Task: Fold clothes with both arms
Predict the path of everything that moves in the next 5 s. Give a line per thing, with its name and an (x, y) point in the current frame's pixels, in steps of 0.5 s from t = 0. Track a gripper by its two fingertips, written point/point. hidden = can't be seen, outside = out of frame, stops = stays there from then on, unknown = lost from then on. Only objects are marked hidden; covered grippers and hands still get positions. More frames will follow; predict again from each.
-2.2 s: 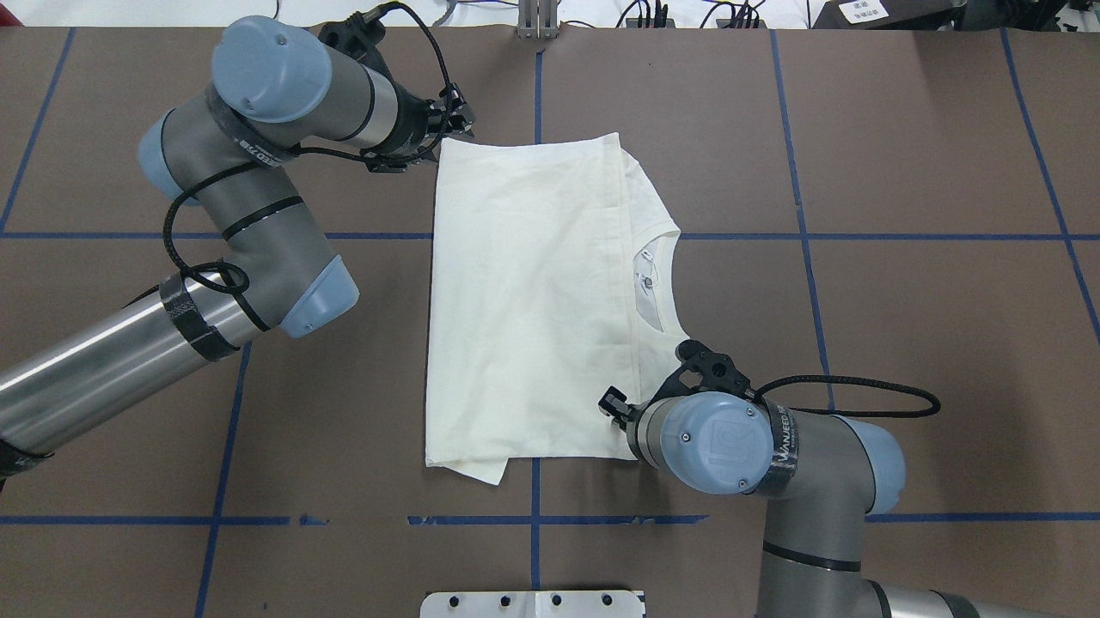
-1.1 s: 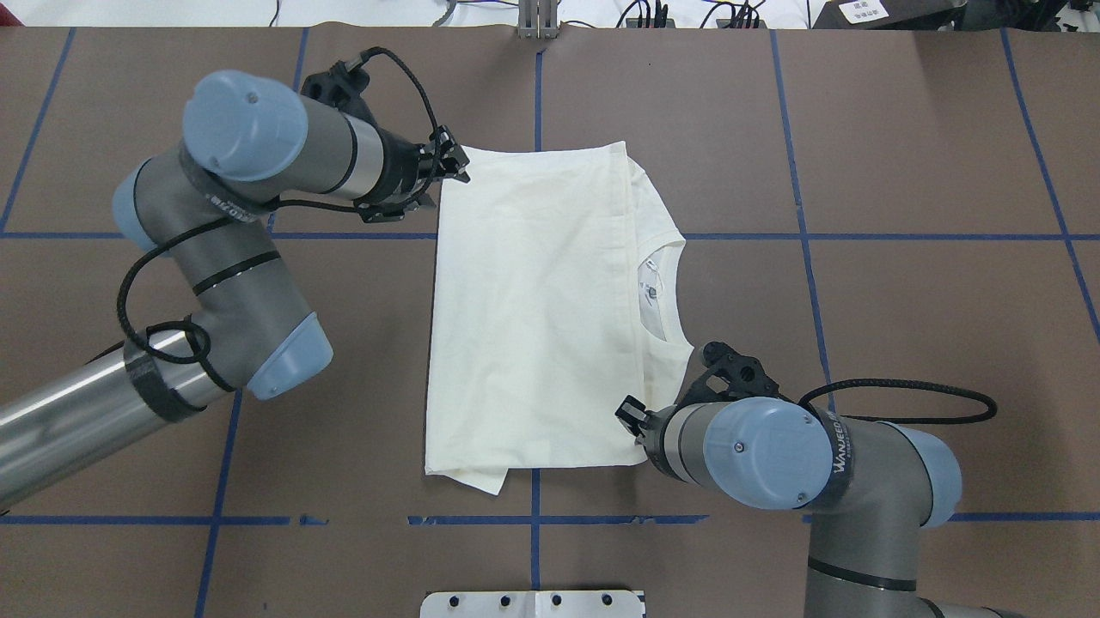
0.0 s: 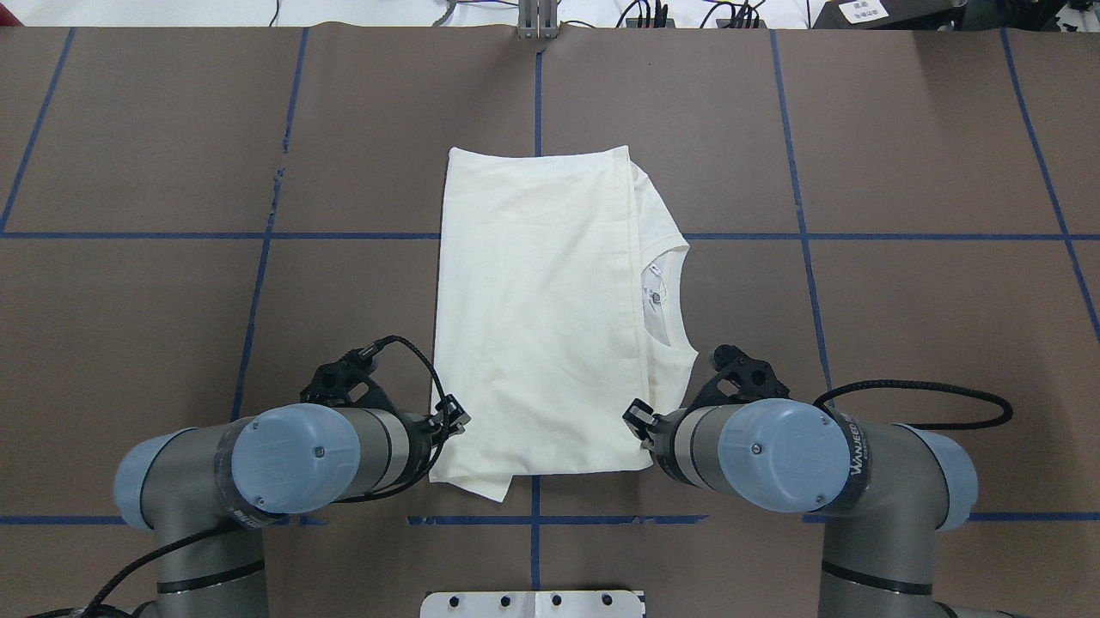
white T-shirt: (552, 314) (552, 314) (552, 318) (552, 323) (553, 334) (553, 328) (554, 298) (556, 288) (557, 274) (557, 253) (556, 245)
robot's left gripper: (425, 453)/(460, 425) (425, 481)/(458, 455) (435, 483)/(452, 470) (448, 474)/(451, 472) (459, 476)/(462, 474) (449, 414)/(452, 411) (446, 341)/(448, 339) (454, 267)/(457, 265) (466, 223)/(469, 222) (468, 192)/(471, 191) (453, 150)/(467, 144)
robot's right gripper: (649, 442)/(650, 443) (649, 441)/(650, 442) (648, 442)/(649, 443) (645, 442)/(646, 443) (633, 466)/(634, 467) (651, 409)/(652, 410) (645, 314)/(646, 316) (642, 263)/(643, 264) (640, 232)/(641, 233) (637, 216)/(638, 217) (637, 210)/(638, 211)

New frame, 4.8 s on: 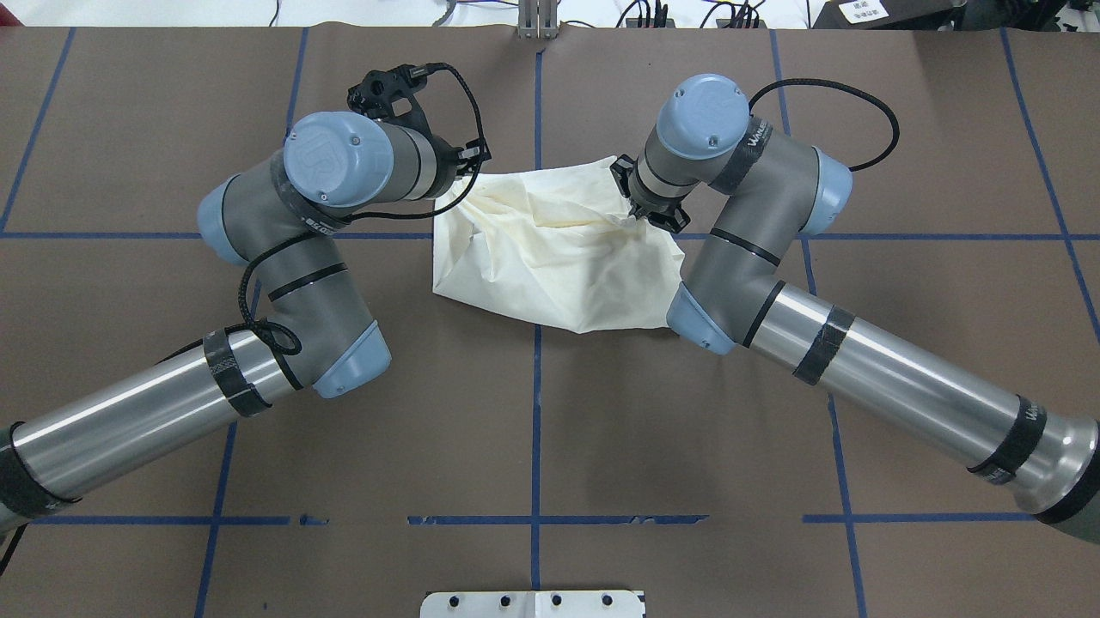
robot's left gripper: (461, 169)/(470, 165) (431, 139)/(462, 125) (429, 180)/(430, 180) (458, 231)/(458, 231) (474, 277)/(475, 277) (479, 325)/(480, 325) (465, 348)/(465, 348) (440, 257)/(443, 257) (430, 202)/(441, 199) (433, 180)/(447, 175) (446, 190)/(465, 184)

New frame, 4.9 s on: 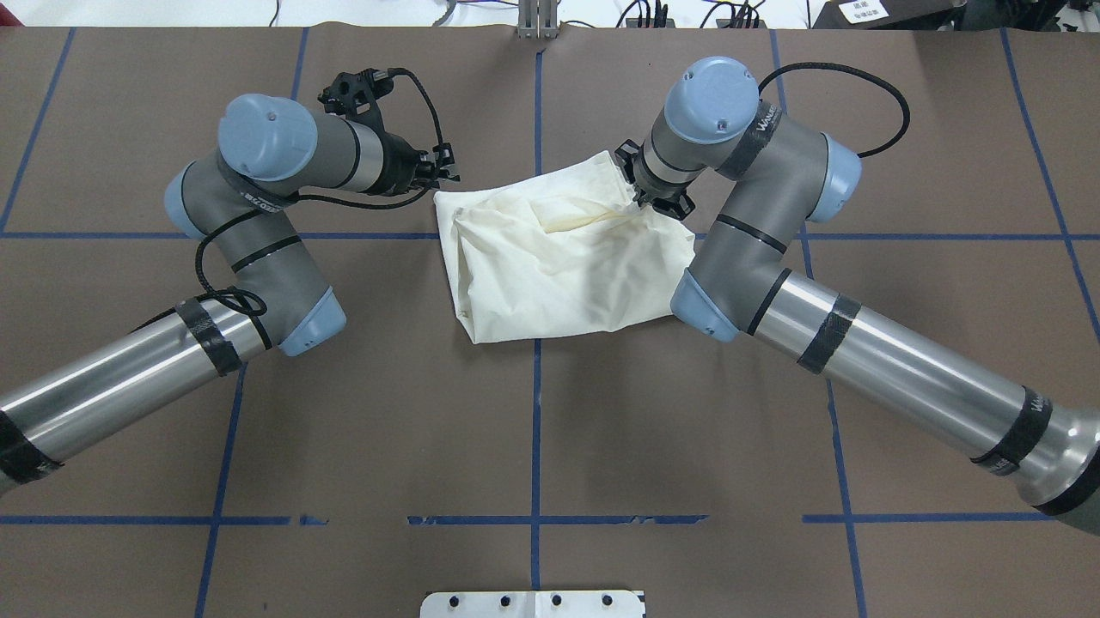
white T-shirt: (560, 252) (560, 252) (560, 250) (557, 246) (552, 240) (546, 235) stops
robot's left gripper: (444, 187)/(463, 181) (454, 212)/(483, 203) (469, 217)/(476, 215) (454, 180)/(455, 180) (437, 173)/(439, 172) (431, 166)/(440, 163) (365, 149)/(397, 140) (184, 158)/(217, 162) outside outside outside
robot's right gripper: (640, 200)/(641, 201) (640, 199)/(641, 200) (639, 198)/(640, 199) (641, 187)/(642, 188) (641, 187)/(642, 188) (627, 177)/(643, 193) (650, 157)/(697, 194) (823, 175)/(883, 193) (1048, 178)/outside outside outside

